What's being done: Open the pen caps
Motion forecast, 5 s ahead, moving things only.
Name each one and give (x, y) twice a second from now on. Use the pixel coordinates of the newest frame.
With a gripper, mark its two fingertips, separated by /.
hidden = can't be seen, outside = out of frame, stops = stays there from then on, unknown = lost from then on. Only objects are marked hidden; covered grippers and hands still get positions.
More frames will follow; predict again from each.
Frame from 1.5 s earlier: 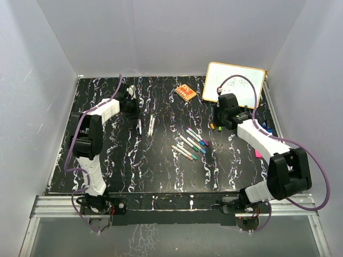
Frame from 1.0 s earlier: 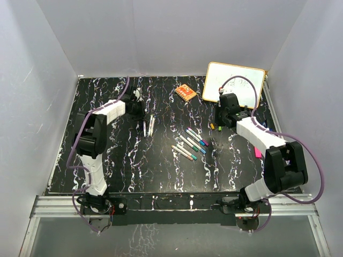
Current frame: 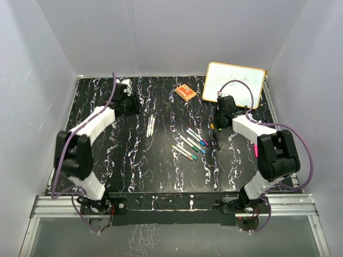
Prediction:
white pen with peach tip: (181, 152) (181, 152) (181, 152) (181, 152) (181, 152) (181, 152) (181, 152) hidden (181, 152) (180, 152) (175, 143)
robot's left gripper: (139, 112)/(144, 111) (134, 109)/(140, 108) (132, 110)/(137, 109) (132, 111)/(137, 110) (132, 116)/(144, 112) (139, 118)/(149, 114) (139, 119)/(149, 115) (139, 119)/(149, 115) (139, 119)/(149, 115) (139, 119)/(149, 115) (142, 130)/(151, 125)
robot's right gripper: (216, 124)/(217, 124) (215, 122)/(215, 122) (215, 123)/(216, 123) (214, 123)/(216, 123) (199, 112)/(205, 111) (180, 152)/(186, 147) (180, 156)/(186, 152) (181, 158)/(187, 154) (181, 160)/(186, 156) (182, 157)/(183, 157) (180, 154)/(181, 154)

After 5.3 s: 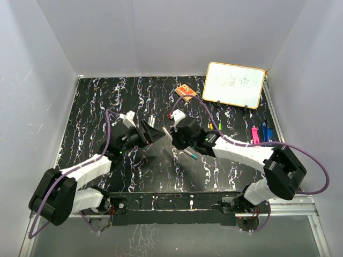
white pen with peach tip: (170, 136) hidden hidden (170, 131) (169, 129) (167, 128) (157, 124) (146, 120) (139, 120) (138, 124) (139, 127)
robot's left gripper: (156, 137)/(165, 133) (166, 136)/(174, 132) (172, 132)/(175, 131) (174, 131)/(174, 131) (173, 128)/(173, 128) (172, 128)/(172, 127) (147, 101)/(148, 101) (144, 105)/(145, 105) (141, 118)/(142, 118) (141, 123)/(142, 122) (142, 127)/(143, 127)
robot's right gripper: (173, 142)/(174, 142) (172, 140)/(173, 140) (172, 139)/(173, 139) (169, 140)/(175, 136) (169, 140)/(175, 136) (171, 139)/(172, 139) (176, 145)/(177, 144) (205, 121)/(205, 120) (207, 122)/(208, 122) (206, 125)/(207, 125) (205, 126)/(206, 126)

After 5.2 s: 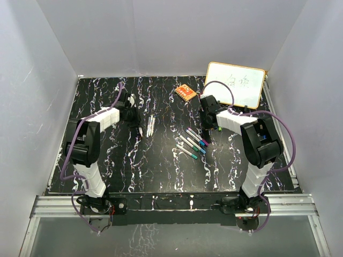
white pen with teal tip: (186, 152) (186, 152) (186, 152) (186, 152) (186, 152) (186, 152) (185, 151) (182, 144) (180, 137) hidden hidden
robot's left gripper: (142, 127)/(144, 126) (143, 125)/(145, 124) (140, 122)/(144, 120) (132, 106)/(145, 103) (135, 106)/(147, 103) (134, 107)/(146, 103) (134, 109)/(146, 106) (150, 126)/(160, 123) (165, 135)/(175, 132) (171, 132)/(180, 129) (176, 128)/(179, 127)
robot's right gripper: (205, 127)/(206, 126) (201, 121)/(206, 121) (181, 134)/(188, 130) (183, 148)/(190, 144) (185, 155)/(192, 151) (187, 157)/(192, 154) (187, 154)/(187, 154) (183, 147)/(183, 147) (178, 140)/(178, 140) (176, 135)/(176, 135) (175, 134)/(176, 134)

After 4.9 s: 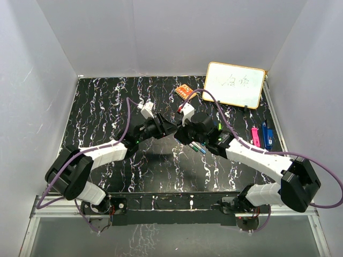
white pen with teal tip: hidden (173, 127) (173, 127) hidden (168, 125) (158, 123) (142, 118) (135, 120) (132, 126) (133, 127) (135, 128)
robot's left gripper: (175, 129)/(179, 127) (178, 127)/(178, 127) (177, 129)/(178, 128) (177, 127)/(178, 127) (175, 125)/(176, 125) (143, 99)/(143, 99) (141, 111)/(142, 110) (137, 120)/(138, 120) (135, 125)/(136, 124) (137, 128)/(138, 128) (138, 127)/(139, 126)
robot's right gripper: (175, 134)/(176, 134) (175, 134)/(176, 134) (172, 137)/(179, 132) (173, 138)/(177, 136) (174, 138)/(175, 137) (183, 147)/(183, 146) (198, 122)/(199, 122) (201, 123)/(202, 123) (200, 125)/(201, 125) stops

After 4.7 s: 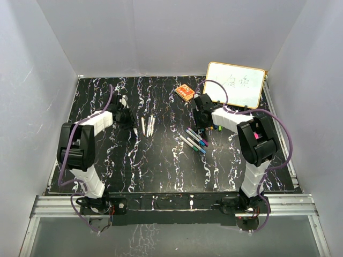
white pen with dark green tip: (188, 143) (188, 143) (188, 143) (188, 143) hidden hidden (186, 144) (182, 140) (181, 136) hidden (176, 128)
robot's left gripper: (137, 127)/(138, 127) (138, 126)/(139, 126) (139, 126)/(141, 125) (126, 115)/(137, 111) (122, 105)/(135, 100) (121, 105)/(135, 100) (124, 107)/(137, 102) (146, 127)/(155, 122) (163, 135)/(174, 130) (172, 134)/(182, 130) (178, 130)/(180, 128)
robot's right gripper: (199, 127)/(202, 126) (197, 116)/(202, 115) (187, 127)/(192, 125) (185, 143)/(190, 140) (186, 148)/(192, 144) (186, 149)/(192, 146) (187, 148)/(188, 147) (185, 146)/(185, 146) (181, 140)/(182, 140) (179, 137)/(180, 137) (179, 136)/(179, 136)

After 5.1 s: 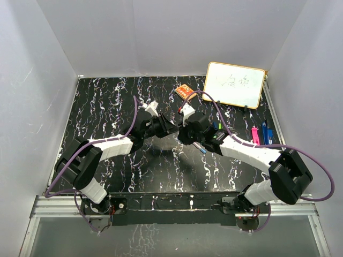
white pen with dark green tip: (176, 128) (176, 128) (175, 126) (174, 125) (167, 124) (138, 103) (134, 107) (130, 117) (129, 122) (130, 126) (131, 128)
robot's left gripper: (178, 129)/(180, 128) (179, 129)/(179, 128) (178, 127)/(178, 127) (177, 126)/(177, 126) (168, 119)/(169, 119) (140, 101)/(140, 100) (136, 104)/(137, 104) (131, 114)/(132, 114) (130, 120)/(131, 119) (132, 124)/(133, 123) (133, 128)/(134, 127)
robot's right gripper: (179, 136)/(179, 136) (175, 138)/(181, 134) (175, 138)/(180, 135) (177, 137)/(177, 136) (172, 131)/(172, 131) (178, 141)/(178, 141) (187, 130)/(188, 130) (196, 123)/(196, 123) (196, 124)/(196, 124) (195, 123)/(195, 123) (193, 123)/(197, 122)

